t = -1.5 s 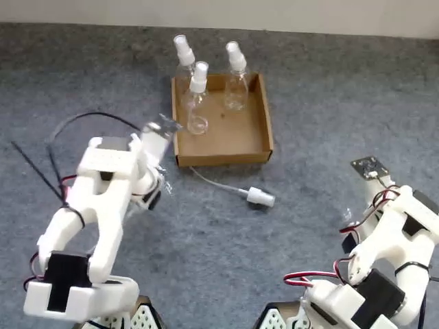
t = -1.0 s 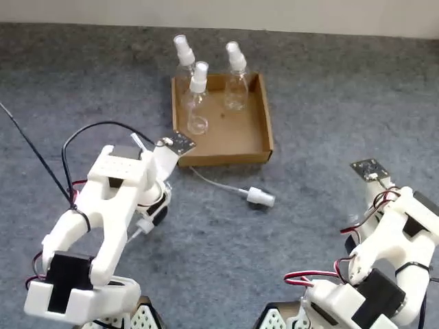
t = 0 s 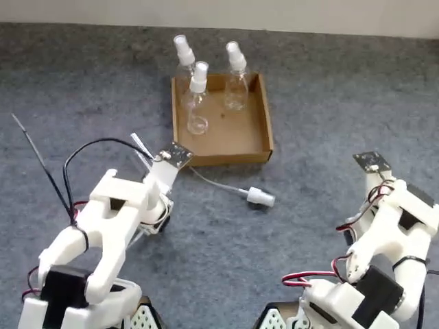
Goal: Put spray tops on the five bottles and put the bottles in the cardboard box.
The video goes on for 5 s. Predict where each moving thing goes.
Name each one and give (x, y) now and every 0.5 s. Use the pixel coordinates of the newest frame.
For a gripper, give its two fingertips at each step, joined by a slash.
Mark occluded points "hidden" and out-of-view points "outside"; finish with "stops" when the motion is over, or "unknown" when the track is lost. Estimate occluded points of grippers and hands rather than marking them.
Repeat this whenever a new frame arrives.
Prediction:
clear plastic bottle: hidden hidden hidden hidden hidden hidden (177, 195) (176, 199) (175, 202) stops
white spray top with tube: (145, 227) (145, 226) (146, 224) (133, 196) (116, 160) (98, 147) (86, 149) (93, 147) (100, 145) (108, 145) (117, 147)
left gripper: (143, 221)/(157, 230) (144, 219)/(158, 228) (145, 216)/(159, 226) (127, 188)/(145, 191) (104, 153)/(128, 148) (83, 143)/(109, 131) (70, 148)/(94, 133) (77, 145)/(101, 130) (85, 141)/(109, 128) (93, 140)/(117, 128) (103, 142)/(128, 132)
right gripper: (348, 239)/(372, 216) (338, 224)/(366, 207) (328, 209)/(359, 197) (273, 208)/(301, 193) (207, 211)/(231, 191) (169, 207)/(192, 183) (153, 200)/(177, 174) (154, 206)/(177, 178) (155, 211)/(176, 183) stops

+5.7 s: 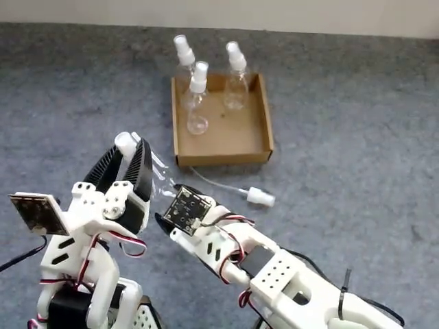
clear plastic bottle: (175, 204) (182, 197) (191, 202) (197, 198) (199, 196) (198, 198) (197, 202) (195, 205) (193, 209) (196, 207) (201, 202)
white spray top with tube: (130, 150) (143, 151) (156, 152) (167, 158) (176, 163) (178, 168) (175, 173) (171, 178) (168, 184) (170, 182) (175, 175)
left gripper: (117, 145)/(143, 138) (132, 145)/(157, 143) (146, 149)/(171, 152) (155, 156)/(183, 156) (131, 149)/(161, 147) (121, 138)/(150, 139) (126, 136)/(153, 139) (124, 137)/(152, 138) (122, 138)/(151, 137) (116, 138)/(146, 138) (107, 138)/(139, 140)
right gripper: (155, 214)/(175, 185) (162, 206)/(182, 178) (167, 209)/(189, 178) (175, 205)/(199, 174) (176, 199)/(203, 173) (173, 197)/(201, 177) (171, 202)/(198, 180) (169, 206)/(194, 184) (167, 211)/(191, 187) (169, 209)/(193, 186) (173, 203)/(198, 181)

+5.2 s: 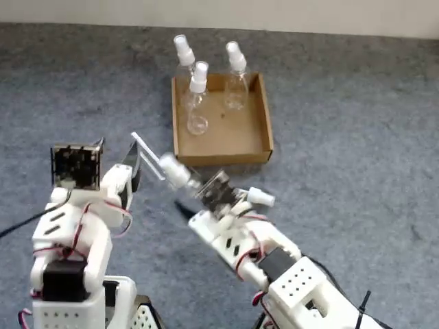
clear plastic bottle: (203, 199) (194, 137) (179, 134) (199, 127) (234, 102) (244, 95) (243, 98) (240, 105) (239, 106) stops
white spray top with tube: (177, 173) (177, 104) (164, 101) (190, 96) (236, 73) (247, 68) (246, 73) (243, 81) (243, 82) stops
left gripper: (104, 138)/(136, 141) (122, 162)/(160, 168) (142, 161)/(185, 184) (138, 160)/(182, 182) (123, 161)/(168, 169) stops
right gripper: (175, 201)/(200, 179) (169, 139)/(200, 122) (153, 136)/(187, 122) (175, 126)/(210, 115) (214, 95)/(250, 91) (225, 87)/(259, 86) (227, 91)/(259, 90) (226, 99)/(257, 97) (226, 100)/(257, 98) (226, 101)/(257, 99) (227, 103)/(259, 101)

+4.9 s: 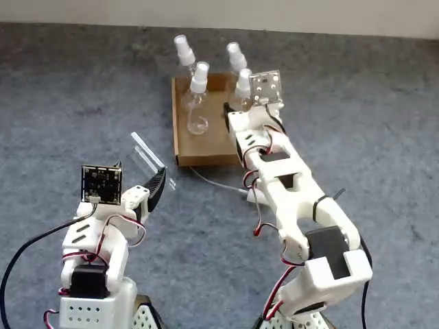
clear plastic bottle: (240, 108) (243, 110) (243, 118) stops
left gripper: (121, 162)/(166, 167) (121, 163)/(166, 169) (121, 163)/(166, 169) (121, 163)/(166, 169) (114, 165)/(158, 170) (76, 175)/(117, 177) (38, 186)/(76, 183) (14, 193)/(50, 188) (12, 195)/(48, 191) (40, 195)/(72, 195) (110, 196)/(135, 206)
right gripper: (226, 103)/(258, 101) (230, 102)/(263, 102) (234, 100)/(267, 101) (237, 91)/(275, 91) (238, 107)/(278, 102) (197, 132)/(233, 120) (155, 157)/(188, 138) (133, 171)/(159, 150) (133, 176)/(156, 157) (159, 191)/(184, 175) (237, 202)/(264, 193)

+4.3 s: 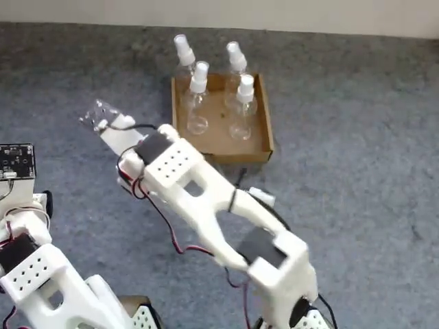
clear plastic bottle: hidden hidden hidden hidden hidden hidden hidden (345, 214) (352, 216) (361, 218) hidden
white spray top with tube: (250, 193) (250, 193) (250, 193) (250, 193) hidden hidden hidden (112, 184) (113, 184) (115, 184) hidden
left gripper: (12, 195)/(47, 191) (82, 196)/(110, 202) (151, 196)/(173, 212) (221, 197)/(235, 222) (236, 193)/(243, 214) (251, 188)/(250, 205) (196, 181)/(201, 192) (123, 173)/(137, 177) (109, 172)/(125, 175) (111, 174)/(126, 177) (114, 176)/(130, 180)
right gripper: (128, 186)/(152, 167) (206, 198)/(232, 186) (284, 209)/(311, 204) (361, 221)/(391, 223) (364, 219)/(393, 221) (367, 217)/(396, 218) (352, 212)/(381, 214) (332, 205)/(363, 210) (338, 203)/(367, 211) (350, 202)/(378, 214) (354, 203)/(383, 213)

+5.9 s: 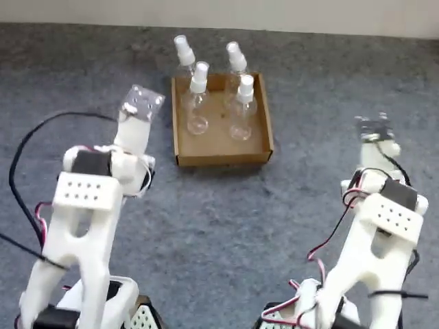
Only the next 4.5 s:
clear plastic bottle: hidden (362, 239) (381, 232) (370, 241) hidden hidden hidden hidden hidden hidden
left gripper: (121, 184)/(139, 188) (123, 199)/(141, 204) stops
right gripper: (351, 209)/(385, 207) (369, 240)/(370, 208) (381, 245)/(368, 217) (371, 257)/(362, 228) (342, 256)/(367, 237) (319, 219)/(351, 215) (320, 196)/(350, 197) (325, 189)/(353, 193) (320, 194)/(350, 195) (318, 204)/(351, 203)

